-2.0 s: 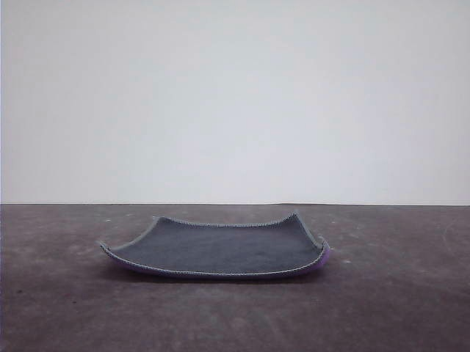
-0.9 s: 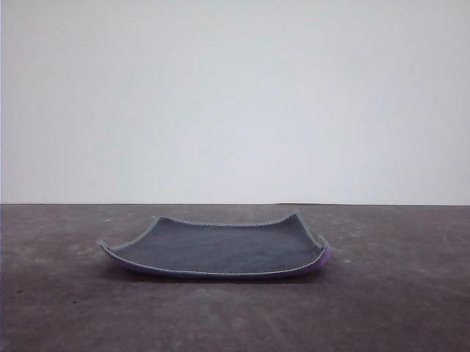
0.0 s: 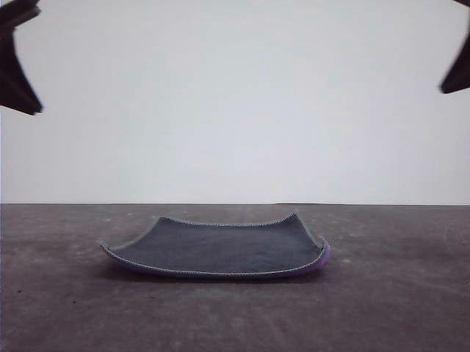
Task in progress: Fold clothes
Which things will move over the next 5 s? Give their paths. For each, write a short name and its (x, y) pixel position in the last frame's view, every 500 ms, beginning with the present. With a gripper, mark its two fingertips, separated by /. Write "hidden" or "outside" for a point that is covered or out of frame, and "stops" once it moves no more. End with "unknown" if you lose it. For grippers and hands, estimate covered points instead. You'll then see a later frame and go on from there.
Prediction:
purple and gray cloth: (219, 249) (219, 249) (219, 249) (219, 249) (219, 249) (219, 249) (219, 249) (219, 248) (220, 247) (220, 239) (222, 230)
robot's left gripper: (36, 109)/(37, 108) (60, 114)/(61, 113) (46, 122)/(75, 104) (46, 123)/(74, 106) (90, 161)/(115, 142) (140, 200)/(160, 183) (149, 224)/(169, 208) (170, 224)/(189, 208) (178, 218)/(178, 218) (169, 215)/(169, 214) (154, 203)/(155, 202)
robot's right gripper: (439, 85)/(439, 85) (397, 99)/(397, 99) (380, 88)/(415, 111) (378, 84)/(412, 106) (343, 118)/(374, 137) (290, 176)/(316, 196) (277, 197)/(302, 219) (269, 207)/(286, 222) (280, 216)/(280, 216) (276, 203)/(276, 203) (288, 193)/(288, 193)

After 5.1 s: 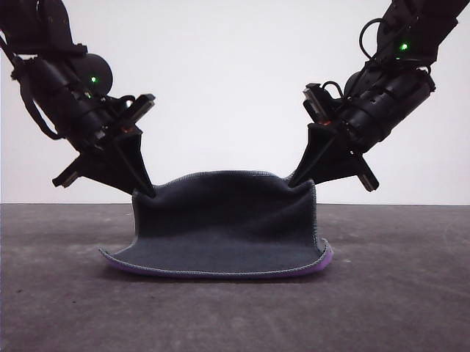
purple and gray cloth: (222, 228) (222, 230) (222, 230) (220, 238) (218, 250) (217, 254) (217, 254) (217, 254) (216, 254) (206, 252) (185, 246)
robot's left gripper: (153, 199)/(154, 199) (148, 206)/(149, 206) (135, 210)/(136, 210) (129, 214)/(136, 207) (118, 224)/(147, 197) (86, 168)/(118, 150) (33, 160)/(68, 146) (34, 158)/(69, 142) stops
robot's right gripper: (290, 188)/(290, 188) (297, 193)/(297, 193) (304, 192)/(304, 192) (298, 180)/(314, 201) (294, 171)/(332, 221) (325, 119)/(361, 159) (373, 103)/(416, 134) (324, 196)/(365, 233) (296, 226)/(321, 255) (289, 230)/(289, 230) (212, 194)/(212, 194)

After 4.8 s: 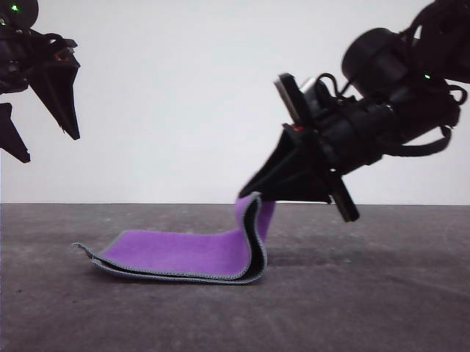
purple and gray cloth: (191, 249) (176, 241) (164, 239) (160, 246) stops
robot's left gripper: (34, 158)/(69, 142) (34, 158)/(69, 142) (34, 158)/(69, 142) (34, 158)/(69, 142) (32, 136)/(66, 120) (10, 97)/(45, 83) outside/(28, 130) (10, 138)/(12, 137) (14, 136)/(14, 136) (13, 135)/(14, 135) (11, 83)/(11, 83)
robot's right gripper: (239, 195)/(239, 195) (168, 197)/(168, 197) (132, 201)/(134, 204) (122, 174)/(149, 217) (184, 127)/(215, 161) (343, 106)/(380, 113) (426, 104)/(466, 109) (455, 123)/(456, 123) (445, 112)/(446, 112) stops

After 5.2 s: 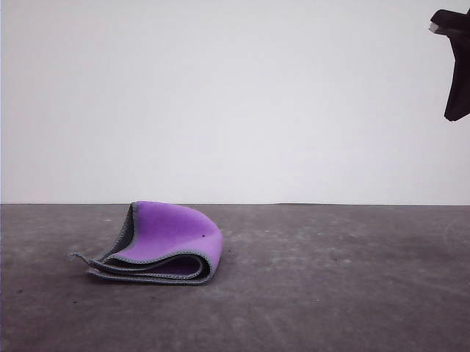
robot's right gripper: (447, 115)/(448, 115) (447, 115)/(448, 115) (447, 115)/(448, 115) (446, 114)/(447, 114) (445, 89)/(446, 89) outside outside outside stops

